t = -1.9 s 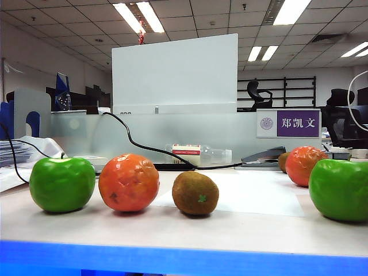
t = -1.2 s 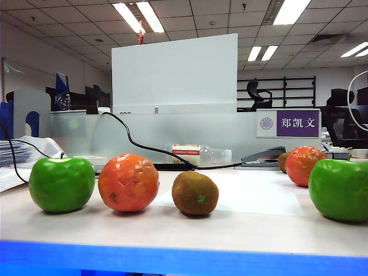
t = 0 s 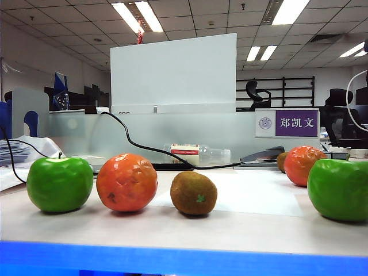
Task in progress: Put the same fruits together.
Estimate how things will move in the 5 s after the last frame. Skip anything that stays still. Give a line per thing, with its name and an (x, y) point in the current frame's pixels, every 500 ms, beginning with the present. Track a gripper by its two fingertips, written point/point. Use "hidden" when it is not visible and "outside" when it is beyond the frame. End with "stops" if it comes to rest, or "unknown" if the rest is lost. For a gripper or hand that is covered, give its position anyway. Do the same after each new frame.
green apple: (62, 185) (62, 185) (63, 185) (65, 185) (65, 185) (67, 183) (73, 182) (75, 181) (93, 147) (149, 115) (209, 116)
robot's left gripper: outside outside/(27, 150) (15, 147)/(53, 145) (38, 170)/(68, 169) (41, 163)/(73, 169) (51, 172)/(82, 177) (59, 176)/(89, 181) (62, 175)/(86, 180) (80, 145)/(104, 145) (140, 107)/(159, 100) (196, 112)/(217, 106)
robot's right gripper: (367, 47)/(367, 47) (344, 79)/(344, 79) (314, 2)/(314, 2) (302, 34)/(302, 34) (271, 43)/(271, 43) (254, 32)/(254, 32) (254, 28)/(254, 28) (254, 29)/(254, 29) (255, 29)/(255, 29) (308, 62)/(308, 62) (360, 47)/(361, 47)

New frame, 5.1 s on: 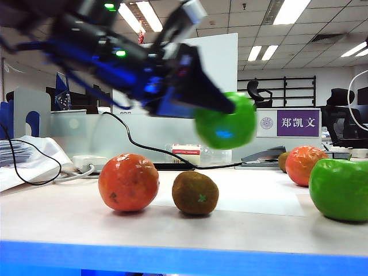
green apple: (225, 121) (256, 145) (282, 180) (282, 179) (275, 183) stops
green apple: (343, 190) (343, 190) (351, 190) stops
robot's left gripper: (212, 116)/(235, 110) (244, 138)/(270, 134) (269, 170)/(298, 171) (269, 167)/(301, 169) (271, 150)/(309, 149) (205, 93)/(233, 81) (145, 138)/(162, 130) (118, 153)/(132, 151) (118, 152)/(132, 151) (113, 167)/(126, 167) (121, 170)/(135, 170)
robot's right gripper: outside outside outside outside outside outside outside outside outside outside (353, 34)/(353, 34)

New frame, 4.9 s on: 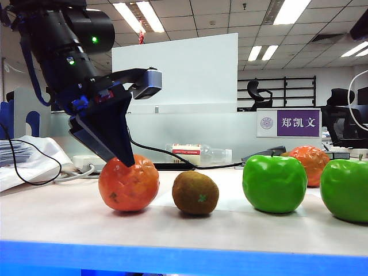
orange: (129, 183) (130, 182) (137, 177) (161, 155) (195, 124) (237, 128) (254, 144) (259, 163) (266, 160) (265, 161) (267, 165)
robot's left gripper: (121, 168)/(135, 168) (121, 189)/(135, 191) (129, 190)/(140, 192) (154, 168)/(168, 168) (192, 136)/(207, 132) (235, 140)/(251, 135) (256, 156)/(274, 154) (255, 176)/(273, 176) (262, 170)/(281, 170) (260, 171)/(279, 172) (257, 173)/(282, 175)
robot's right gripper: (353, 34)/(353, 34) (350, 29)/(350, 29) (350, 29)/(350, 29) (350, 28)/(350, 28) (349, 13)/(349, 13) outside outside outside outside stops

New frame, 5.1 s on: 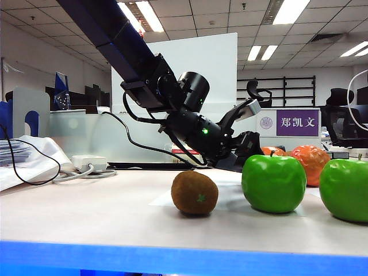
brown kiwi: (195, 193) (195, 193) (195, 193) (195, 193) (195, 193) (195, 193) (195, 193) (194, 193) (193, 192) (182, 197) (181, 198)
robot's left gripper: (257, 174)/(282, 175) (254, 171)/(280, 172) (246, 142)/(270, 140) (185, 151)/(199, 143) (174, 154)/(184, 129) (189, 155)/(203, 124) (190, 157)/(213, 140) (190, 175)/(216, 160) (170, 210)/(200, 205) (183, 201)/(216, 197) (171, 218)/(199, 217)

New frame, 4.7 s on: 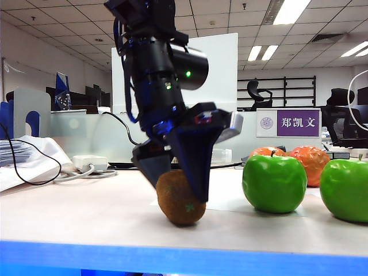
brown kiwi: (181, 197) (182, 198) (190, 155) (206, 116) (227, 121) (243, 122) (251, 130) (256, 133) (259, 134) (257, 134) (252, 151)
robot's left gripper: (177, 209)/(209, 205) (174, 218)/(195, 218) (196, 156)/(215, 156) (204, 130)/(220, 129) (229, 125)/(246, 123) (243, 132)/(260, 129) (253, 145)/(270, 144) (256, 138)/(272, 136) (261, 140)/(276, 138) (257, 141)/(275, 139) (256, 141)/(277, 139)
robot's right gripper: outside outside outside (364, 14)/(364, 14) outside outside outside stops

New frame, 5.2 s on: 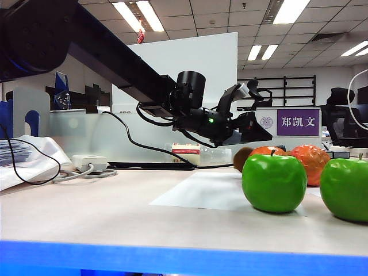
robot's left gripper: (256, 141)/(277, 139) (254, 85)/(275, 74) outside outside outside outside outside outside outside outside outside
robot's right gripper: outside outside outside outside outside outside outside outside (308, 31)/(308, 31) (311, 62)/(311, 62) (323, 83)/(323, 83)

